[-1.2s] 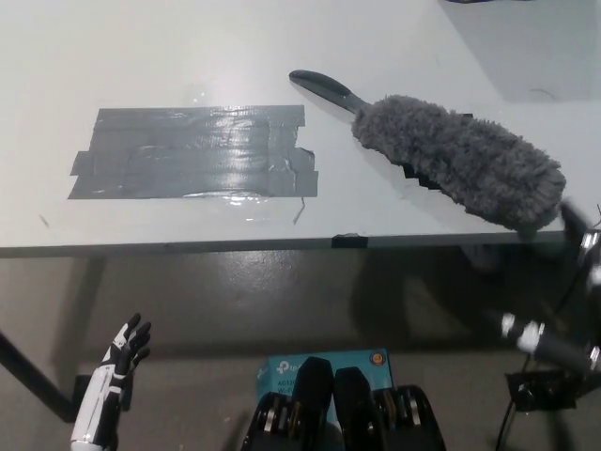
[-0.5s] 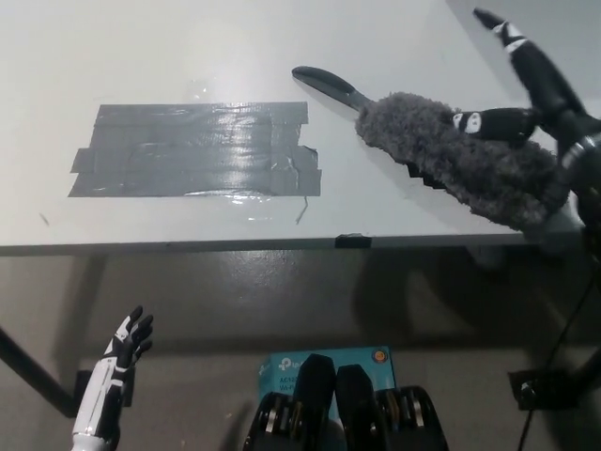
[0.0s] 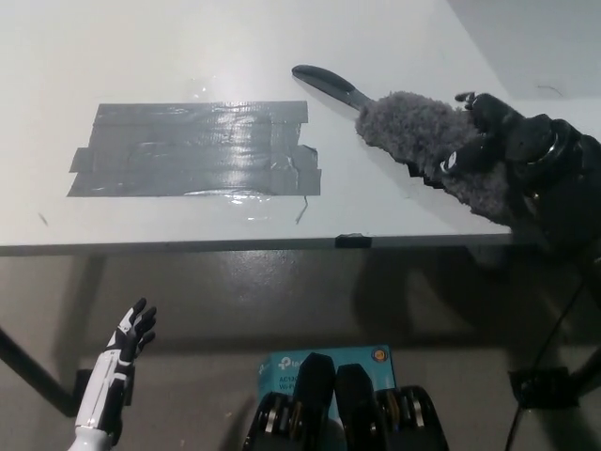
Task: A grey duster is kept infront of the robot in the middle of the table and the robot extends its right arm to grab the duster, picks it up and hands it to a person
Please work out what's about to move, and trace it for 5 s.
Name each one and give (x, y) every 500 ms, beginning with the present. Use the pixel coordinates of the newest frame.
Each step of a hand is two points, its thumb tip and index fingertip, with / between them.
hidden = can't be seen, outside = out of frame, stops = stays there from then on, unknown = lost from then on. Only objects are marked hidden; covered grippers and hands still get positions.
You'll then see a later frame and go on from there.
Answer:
grey fluffy duster: (445, 149) (445, 148) (444, 140) (445, 142) (446, 155) (430, 173) (374, 225) (355, 241) (370, 215) (390, 179) (406, 150)
left robot hand: (131, 332)/(144, 300) (133, 326)/(145, 294) (134, 318)/(146, 285) (135, 310)/(147, 277) (135, 307)/(148, 274) (136, 311)/(149, 279) (136, 311)/(149, 279) (136, 311)/(149, 279) (137, 309)/(150, 278) (136, 302)/(149, 270) (135, 293)/(147, 261)
right robot hand: (436, 175)/(456, 98) (440, 186)/(453, 119) (446, 176)/(451, 120) (450, 174)/(454, 132) (449, 185)/(456, 153) (430, 207)/(437, 182) (370, 253)/(387, 238) (351, 261)/(370, 249) (366, 232)/(385, 223) (403, 198)/(393, 175) (442, 171)/(398, 128)
human hand: outside outside outside outside outside outside (389, 11)/(343, 37) (383, 40)/(331, 61) (375, 65)/(330, 82) (388, 44)/(349, 57) (402, 19)/(367, 28)

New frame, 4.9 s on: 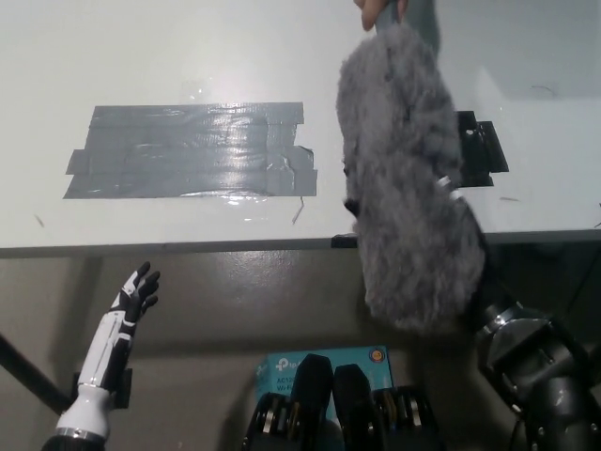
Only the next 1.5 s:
left robot hand: (135, 295)/(147, 263) (133, 288)/(146, 256) (135, 293)/(147, 261) (135, 318)/(148, 286)
right robot hand: (436, 171)/(398, 133) (466, 176)/(399, 115) (466, 276)/(452, 197) (460, 318)/(476, 259)

